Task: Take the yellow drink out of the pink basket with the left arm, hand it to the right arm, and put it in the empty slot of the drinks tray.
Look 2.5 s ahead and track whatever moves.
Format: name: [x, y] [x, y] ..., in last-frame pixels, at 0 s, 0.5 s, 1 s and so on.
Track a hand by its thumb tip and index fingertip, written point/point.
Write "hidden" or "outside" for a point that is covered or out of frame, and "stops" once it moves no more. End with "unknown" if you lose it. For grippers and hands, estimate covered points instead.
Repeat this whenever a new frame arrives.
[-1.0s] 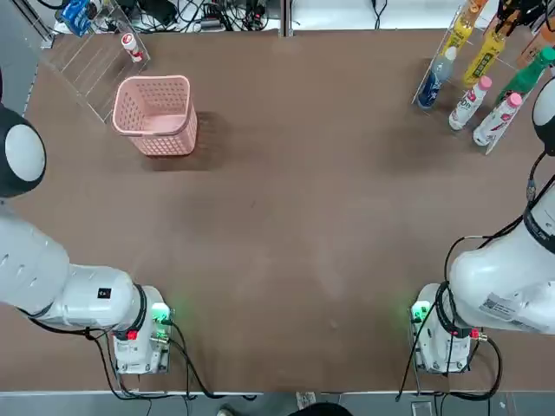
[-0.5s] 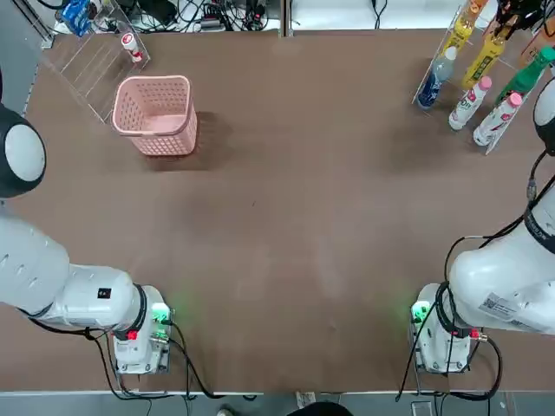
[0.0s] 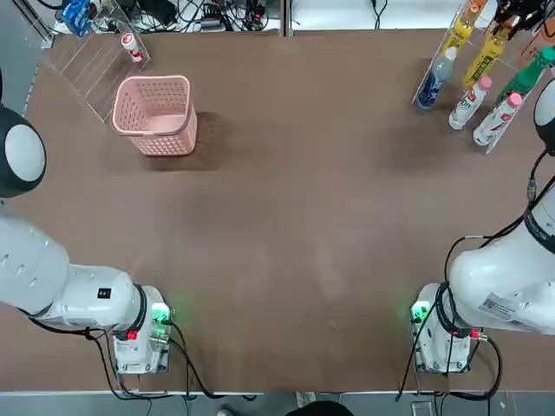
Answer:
right robot hand: [508, 39]/[493, 32] [523, 29]/[493, 21] outside outside outside outside

